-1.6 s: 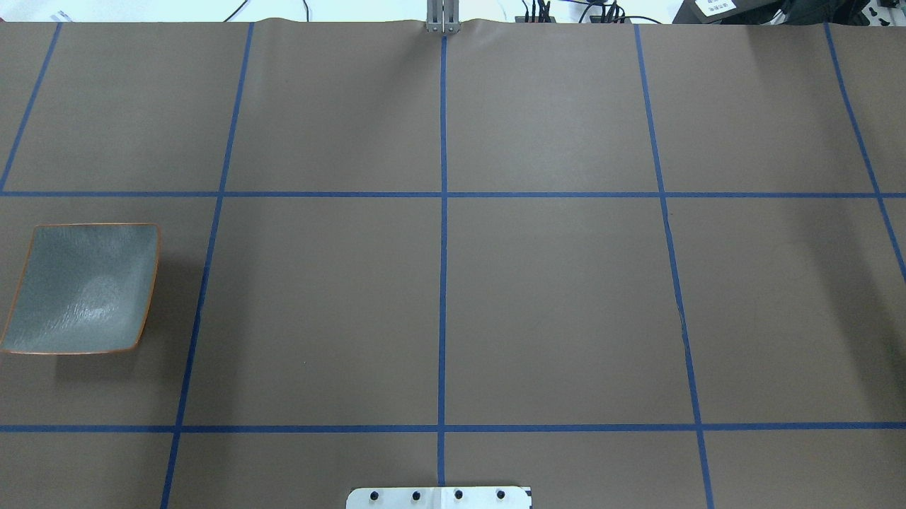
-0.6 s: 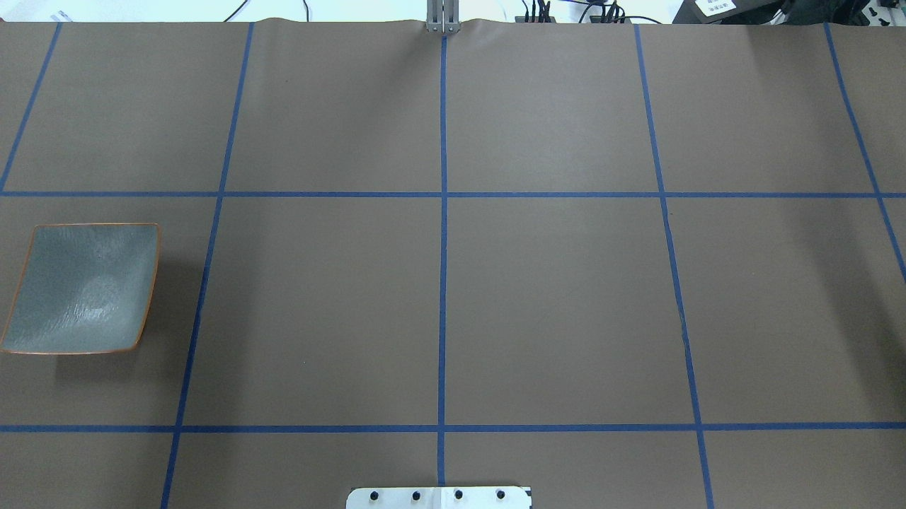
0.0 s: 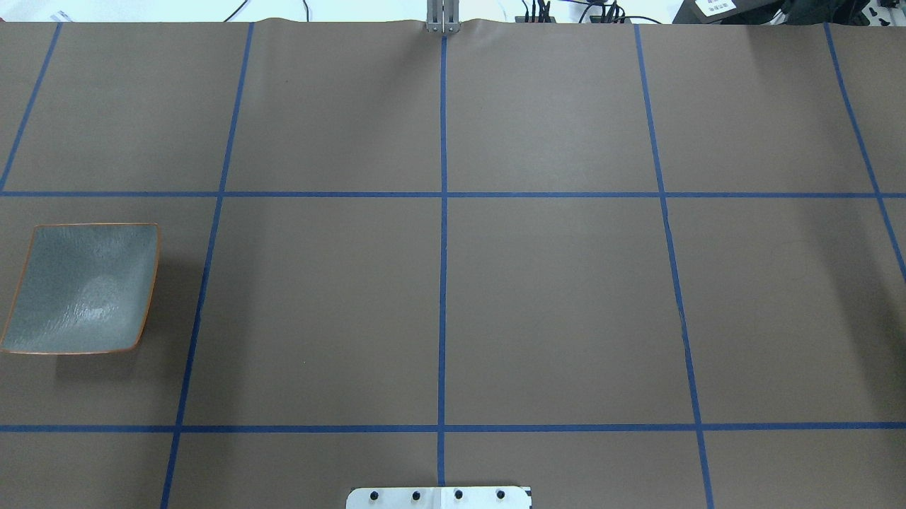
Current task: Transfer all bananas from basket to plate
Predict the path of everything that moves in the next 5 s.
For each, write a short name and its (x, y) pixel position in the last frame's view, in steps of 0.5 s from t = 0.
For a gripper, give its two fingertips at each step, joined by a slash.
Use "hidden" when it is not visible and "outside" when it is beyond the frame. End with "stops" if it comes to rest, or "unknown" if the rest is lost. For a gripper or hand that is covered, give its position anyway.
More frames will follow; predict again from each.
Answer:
robot's right gripper: outside outside outside outside outside outside outside outside outside outside (772, 106)/(796, 111)

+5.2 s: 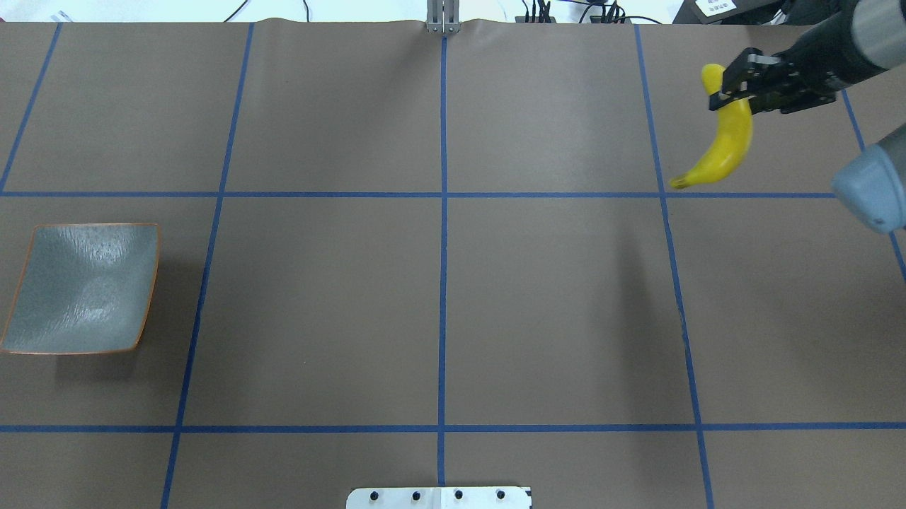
slender yellow banana: (728, 131) (612, 157) (498, 182) (438, 202) (404, 216) (381, 230) (366, 240) (363, 239) (364, 244) (319, 242) (230, 238)
robot's left gripper: outside (2, 135)/(43, 151) (170, 169)/(201, 182) (272, 208)/(301, 229) (314, 240)/(343, 266) (332, 260)/(359, 288) (336, 263)/(363, 291) (350, 277)/(368, 294) (355, 283)/(368, 297) (328, 289)/(341, 302) (226, 271)/(237, 284)
robot's right gripper: (702, 106)/(726, 114) (579, 120)/(604, 132) (487, 151)/(515, 162) (424, 171)/(453, 181) (390, 183)/(421, 193) (364, 197)/(395, 207) (355, 209)/(387, 219) (351, 208)/(384, 218) (340, 203)/(397, 220) (375, 175)/(440, 195) (493, 152)/(551, 166)

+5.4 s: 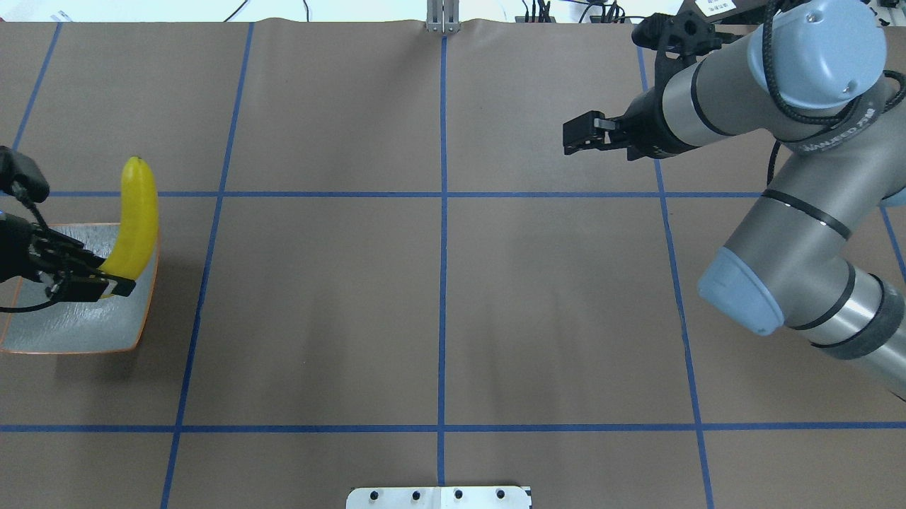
slender yellow banana: (133, 233) (88, 243) (60, 246) (69, 264) (81, 290) stops
robot's left gripper: (125, 273)/(136, 288) (61, 283)/(76, 300) (42, 284)/(58, 301) (33, 287)/(51, 305) (28, 275)/(59, 309) (33, 264)/(65, 302) (34, 261)/(65, 300) stops
robot's right gripper: (570, 149)/(627, 154) (705, 157)/(760, 145) (817, 176)/(872, 153) (883, 194)/outside outside outside outside outside outside outside outside

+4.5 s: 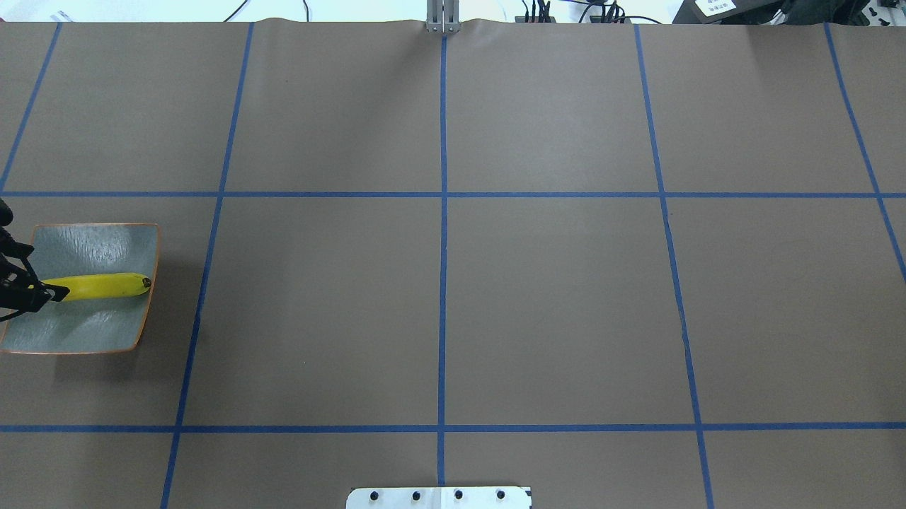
thick yellow banana: hidden hidden hidden hidden (855, 101) (723, 112) (545, 146) (452, 189) (415, 210) (406, 214) (401, 214)
robot's left gripper: (33, 255)/(65, 294) (31, 256)/(63, 294) (33, 255)/(66, 294) (53, 242)/(86, 279) (128, 202)/(169, 222) (262, 187)/(305, 188) (344, 203)/(391, 204) (369, 223)/(414, 227) (375, 232)/(420, 238) (381, 235)/(422, 242) (397, 242)/(415, 245)
robot's right gripper: outside outside outside outside (872, 113)/(891, 118) (712, 88)/(732, 99) (534, 111)/(555, 127) (446, 155)/(469, 172) (409, 179)/(434, 194) (397, 181)/(422, 197) (385, 175)/(411, 192)

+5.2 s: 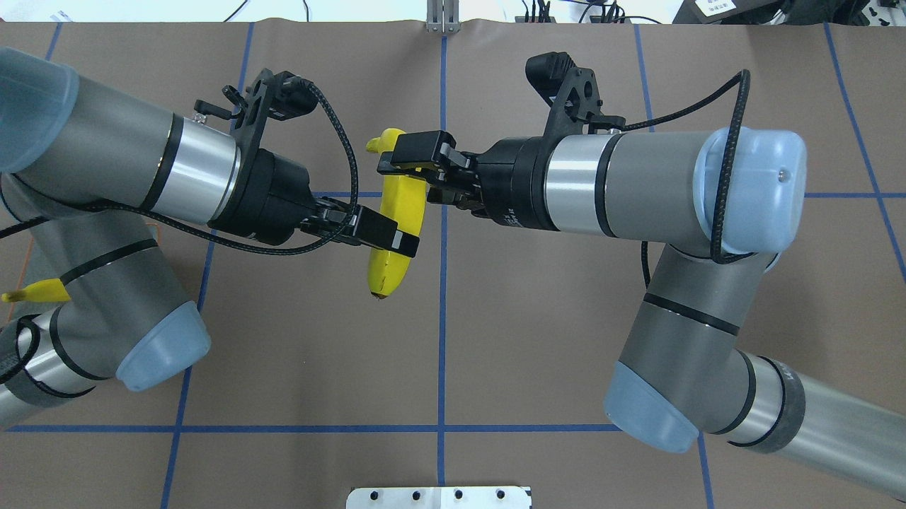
thick yellow banana: (399, 212) (341, 231) (223, 240) (139, 244) (90, 249) (87, 271) (92, 302) stops
robot's left gripper: (396, 243)/(413, 247) (340, 264)/(355, 268) (212, 272)/(222, 282) (125, 282)/(131, 300) (62, 274)/(68, 295) (60, 292)/(65, 313) (60, 291)/(67, 328) (48, 256)/(64, 311) (62, 238)/(88, 281) (77, 232)/(105, 270) (80, 232)/(107, 271)
robot's right gripper: (383, 163)/(426, 190) (459, 142)/(510, 172) (544, 148)/(596, 165) (637, 149)/(689, 154) (707, 147)/(760, 146) (719, 141)/(772, 141) (721, 139)/(774, 139) (735, 140)/(787, 139) (842, 155)/(893, 145) outside outside

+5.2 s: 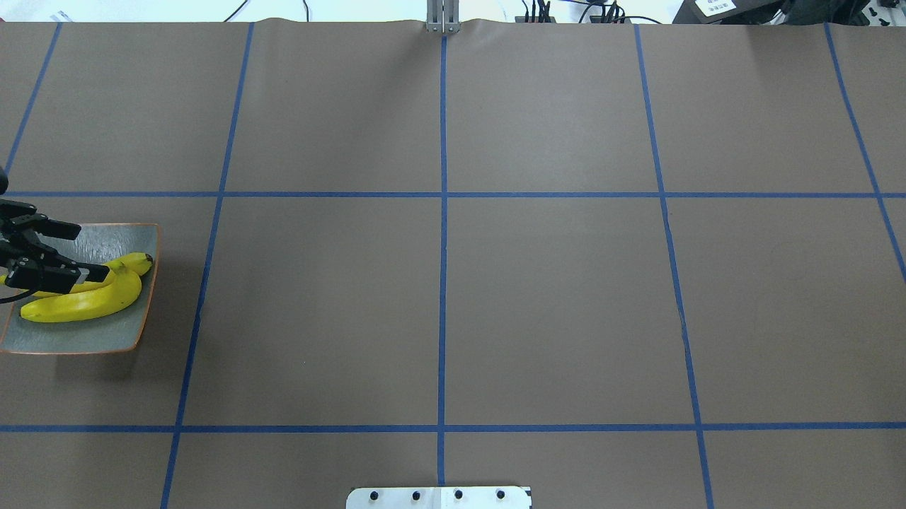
bright yellow hooked banana: hidden hidden hidden hidden hidden hidden hidden (696, 108) (506, 171) (448, 197) (418, 214)
robot's left gripper: (81, 234)/(107, 273) (84, 242)/(106, 282) (82, 244)/(103, 285) (81, 245)/(103, 285) (96, 245)/(119, 279) (159, 223)/(185, 238) (218, 191)/(249, 189) (294, 157)/(330, 136) (335, 143)/(373, 113) (354, 161)/(393, 131) (373, 198)/(414, 173)
robot's right gripper: outside outside outside outside outside outside (868, 96)/(887, 101) (651, 104)/(672, 108) (476, 174)/(500, 176) (383, 228)/(410, 228) (364, 238)/(393, 237)

